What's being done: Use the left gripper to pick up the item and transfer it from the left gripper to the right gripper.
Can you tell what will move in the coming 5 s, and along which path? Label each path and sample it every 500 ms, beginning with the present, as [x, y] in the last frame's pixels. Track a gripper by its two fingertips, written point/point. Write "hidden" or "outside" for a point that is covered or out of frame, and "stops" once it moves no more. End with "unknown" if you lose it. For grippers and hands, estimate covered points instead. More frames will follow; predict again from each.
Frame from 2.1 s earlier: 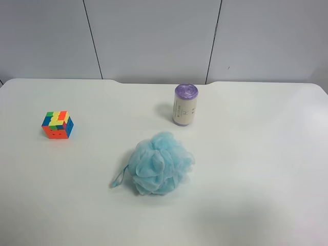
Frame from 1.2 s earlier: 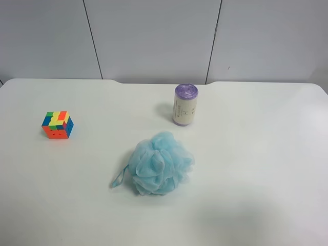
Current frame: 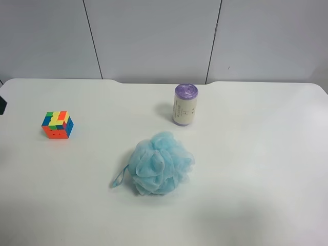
Rubik's cube: [57, 125] [57, 125] [57, 125] [57, 125] [57, 125] [57, 125] [57, 125] [57, 125] [56, 123] [49, 105] [67, 91]
left gripper: [2, 114]/[0, 114] [42, 101]/[0, 101] [63, 103]/[19, 103] [70, 113]/[28, 113] [71, 119]/[32, 119] [74, 124]/[36, 125] [73, 127]/[40, 127] [69, 128]/[43, 126] [68, 126]/[42, 124] [63, 107]/[33, 105] [80, 94]/[53, 92]

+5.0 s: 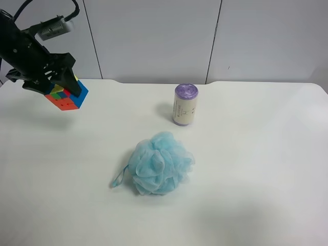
Rubik's cube: [66, 92] [83, 84] [100, 85] [106, 97] [120, 95] [119, 89] [118, 86] stops
left gripper: [79, 95]/[51, 93] [95, 88]/[74, 84] [109, 88]/[95, 79] [111, 107]/[99, 85] [125, 109]/[112, 83] [124, 103]/[110, 77] [124, 100]/[110, 74] stops
right gripper: outside outside outside outside outside outside outside outside [224, 49]/[243, 89] [190, 47]/[200, 99] [159, 54]/[167, 112]

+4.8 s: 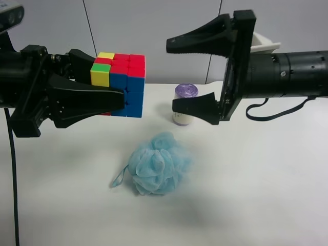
Rubik's cube: [118, 85] [118, 85] [117, 82] [117, 80] [117, 81] [117, 81] [116, 80] [116, 79] [116, 78] [118, 78] [119, 78]
left gripper: [124, 100]/[109, 72] [124, 100]/[109, 72] [124, 97]/[108, 69] [124, 96]/[107, 67] [124, 96]/[108, 67] [124, 99]/[106, 64] [124, 100]/[106, 61] [125, 100]/[107, 59] [125, 99]/[108, 57] [125, 108]/[112, 54] [126, 113]/[116, 53]
right gripper: [167, 46]/[173, 106] [147, 66]/[158, 122] [124, 46]/[142, 110] [102, 46]/[126, 110] [91, 64]/[116, 119] [91, 62]/[116, 114] [91, 60]/[116, 108] [92, 59]/[115, 99] [93, 58]/[114, 92] [95, 59]/[114, 91] [96, 59]/[115, 90]

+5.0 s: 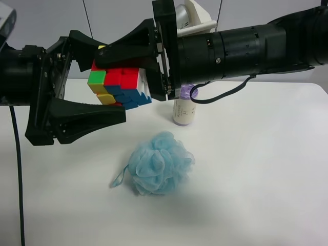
Rubik's cube: [119, 78] [119, 78] [120, 80] [121, 82] [122, 86] [123, 91] [125, 94] [133, 100] [177, 101] [220, 102] [228, 119]
left gripper: [126, 114]/[116, 53] [120, 99]/[110, 41] [75, 127]/[60, 70] [30, 156]/[10, 99] outside outside outside outside outside outside outside
right gripper: [96, 59]/[115, 90] [96, 59]/[115, 90] [96, 61]/[115, 92] [96, 63]/[116, 93] [97, 67]/[117, 97] [98, 72]/[118, 102] [99, 76]/[120, 105] [106, 85]/[128, 109] [151, 97]/[178, 104] [196, 108]/[228, 99] [209, 127]/[236, 115]

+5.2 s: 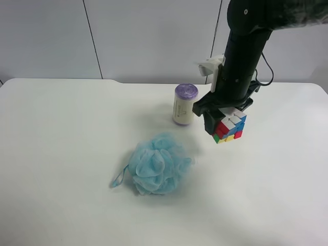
Rubik's cube: [229, 125] [236, 142] [239, 154] [238, 156] [235, 158] stops
right gripper: [211, 133]/[237, 120] [219, 149]/[244, 137] [223, 160]/[247, 149] [226, 159]/[253, 146] [229, 157]/[260, 139] [245, 157]/[278, 137] [282, 163]/[314, 143] outside outside outside outside

